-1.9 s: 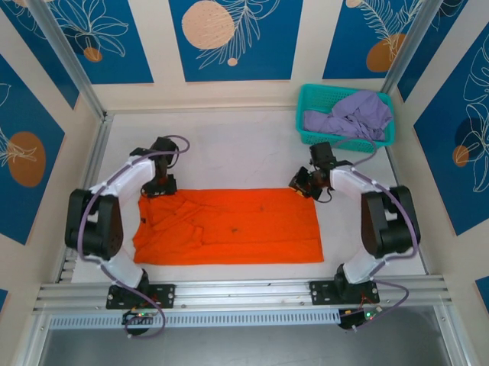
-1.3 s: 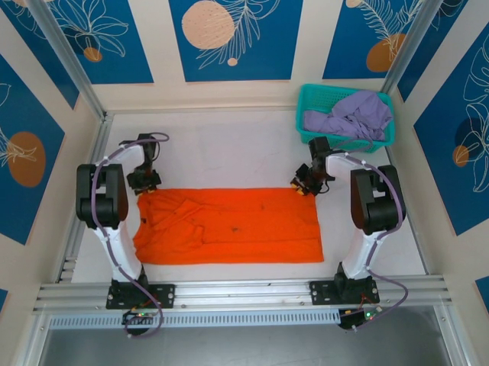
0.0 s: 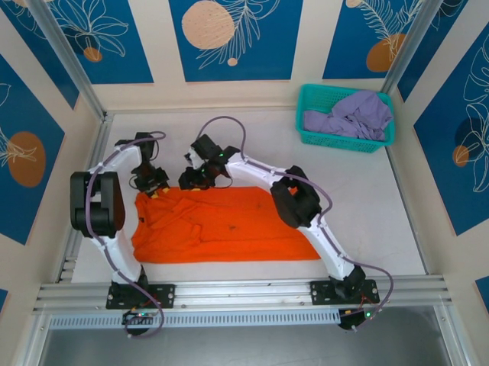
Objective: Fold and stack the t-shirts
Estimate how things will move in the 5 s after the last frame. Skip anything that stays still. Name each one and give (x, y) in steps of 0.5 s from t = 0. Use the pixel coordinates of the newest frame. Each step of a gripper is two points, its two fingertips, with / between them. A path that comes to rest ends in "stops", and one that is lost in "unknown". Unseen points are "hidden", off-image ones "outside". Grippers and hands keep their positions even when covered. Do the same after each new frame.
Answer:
orange t-shirt: (226, 224) (226, 224) (226, 224) (226, 224) (226, 224) (226, 224) (226, 224) (226, 224) (226, 224) (226, 224) (223, 212)
robot's left gripper: (158, 196)/(164, 192) (159, 200)/(165, 197) (158, 201)/(165, 197) (158, 201)/(165, 197) (158, 201)/(165, 197) (158, 201)/(165, 197) (158, 201)/(165, 198) (157, 201)/(165, 197) (149, 192)/(159, 187) (160, 200)/(167, 196) (170, 174)/(178, 170)
robot's right gripper: (182, 188)/(190, 188) (182, 193)/(188, 193) (180, 198)/(187, 197) (181, 200)/(183, 199) (182, 201)/(183, 201) (182, 200)/(183, 200) (193, 218)/(193, 218) (200, 221)/(206, 220) (241, 190)/(248, 193) (289, 193)/(294, 198) (290, 205)/(294, 210)

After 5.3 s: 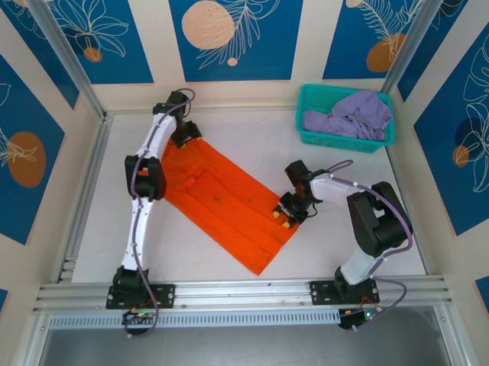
orange t-shirt: (219, 201) (225, 201) (227, 198) (230, 196) (230, 190) (228, 188) stops
robot's left gripper: (187, 145)/(198, 139) (197, 125)/(215, 116) (163, 179)/(177, 171) (176, 164)/(191, 157) (208, 147)/(223, 141) (190, 134)/(209, 125) (192, 132)/(198, 130) (197, 136)/(204, 133) (191, 131)/(207, 121) (171, 158)/(185, 149) (178, 253)/(189, 244)
robot's right gripper: (277, 218)/(284, 224) (272, 214)/(283, 223) (240, 233)/(252, 230) (222, 252)/(232, 249) (195, 235)/(207, 235) (202, 223)/(217, 223) (244, 231)/(253, 233) (250, 250)/(259, 252) (242, 246)/(257, 248) (271, 230)/(284, 239) (269, 246)/(279, 254)

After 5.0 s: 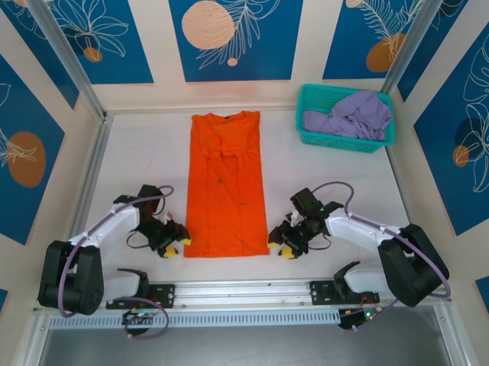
orange t-shirt: (226, 188) (226, 188) (226, 188) (227, 190) (232, 198) (234, 188) (233, 181) (232, 174) (231, 172) (230, 177) (221, 201)
robot's left gripper: (178, 252)/(189, 244) (181, 255)/(190, 248) (185, 255)/(191, 251) (186, 253)/(186, 253) (183, 266)/(183, 266) (197, 218)/(197, 218) (193, 179)/(193, 179) (194, 171)/(195, 170) (188, 167)/(194, 165) (203, 208)/(207, 207) (191, 242)/(196, 241)
robot's right gripper: (269, 246)/(279, 253) (263, 249)/(273, 254) (265, 249)/(270, 252) (268, 251)/(269, 251) (276, 270)/(277, 271) (278, 220)/(278, 220) (272, 183)/(272, 183) (270, 170)/(274, 175) (264, 177)/(269, 182) (250, 211)/(252, 213) (249, 238)/(253, 239)

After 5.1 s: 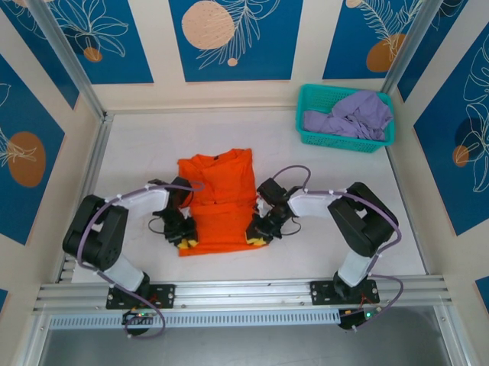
robot's left gripper: (189, 246)/(194, 245) (183, 223)/(198, 218) (191, 218)/(209, 208) (189, 220)/(210, 208) (193, 214)/(210, 207) (213, 222)/(213, 222) (212, 220)/(212, 220) (211, 211)/(211, 211) (211, 193)/(212, 193) (195, 202)/(198, 202) (201, 222)/(203, 222)
robot's right gripper: (249, 241)/(253, 243) (255, 223)/(263, 226) (248, 211)/(256, 213) (247, 198)/(254, 201) (247, 181)/(253, 187) (254, 192)/(256, 194) (252, 209)/(254, 210) (246, 215)/(248, 216) (234, 217)/(236, 217) (229, 198)/(232, 199) (227, 186)/(229, 187)

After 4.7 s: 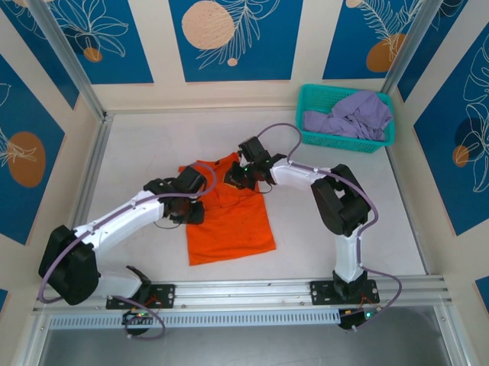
robot's left gripper: (192, 218)/(198, 218) (190, 223)/(190, 223) (188, 222)/(188, 222) (190, 219)/(190, 219) (189, 206)/(191, 205) (206, 206)/(208, 206) (193, 209)/(199, 208) (172, 209)/(194, 203) (178, 264)/(189, 258) (183, 265)/(188, 262) (185, 256)/(185, 256)
robot's right gripper: (225, 182)/(227, 183) (232, 209)/(232, 209) (226, 223)/(227, 223) (226, 212)/(227, 212) (224, 196)/(224, 196) (237, 184)/(238, 184) (252, 195)/(254, 195) (257, 193)/(271, 199) (262, 238)/(274, 242) (261, 246)/(267, 248) (269, 251)/(270, 252)

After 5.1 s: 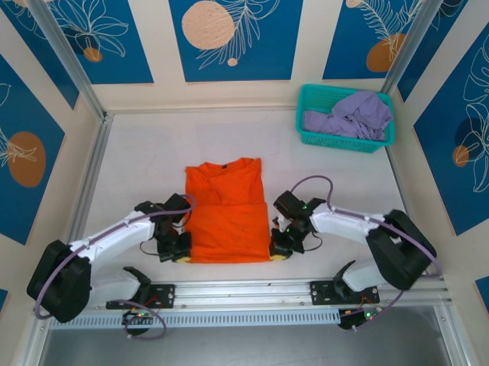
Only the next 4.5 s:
orange t-shirt: (227, 213) (233, 207) (232, 198) (231, 187) (231, 185) (230, 192) (229, 204) stops
robot's left gripper: (186, 259)/(186, 259) (198, 235)/(198, 235) (196, 181)/(196, 181) (188, 165)/(204, 153) (206, 157)/(213, 154) (206, 209)/(216, 206) (194, 222)/(207, 218) (207, 180)/(208, 179) (194, 182)/(198, 181) (199, 165)/(225, 161)
robot's right gripper: (272, 257)/(273, 257) (276, 241)/(276, 242) (271, 179)/(272, 179) (267, 157)/(277, 167) (254, 168)/(259, 173) (248, 211)/(253, 215) (253, 222)/(261, 228) (248, 173)/(251, 176) (256, 176)/(261, 180) (265, 149)/(279, 159)

